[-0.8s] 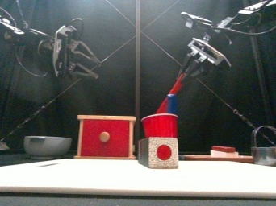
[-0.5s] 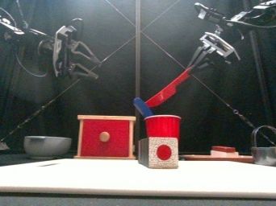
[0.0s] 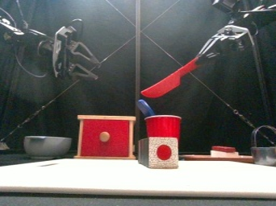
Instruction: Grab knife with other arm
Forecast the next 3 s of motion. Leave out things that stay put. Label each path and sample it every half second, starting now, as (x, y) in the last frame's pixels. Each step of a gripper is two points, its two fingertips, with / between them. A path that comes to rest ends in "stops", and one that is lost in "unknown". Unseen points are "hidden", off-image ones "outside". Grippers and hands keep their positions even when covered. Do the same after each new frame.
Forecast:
red plastic knife: (169, 82) (160, 64) (160, 71) (160, 78) stops
left gripper: (100, 65)/(98, 78) (100, 64)/(98, 77) (108, 66)/(107, 81) (116, 68)/(116, 85) (125, 72)/(123, 85) (134, 77)/(129, 85) (140, 80)/(133, 85)
right gripper: (194, 61)/(197, 64) (192, 49)/(193, 51) (194, 54)/(195, 57) (195, 59)/(197, 62) (194, 59)/(196, 62) stops

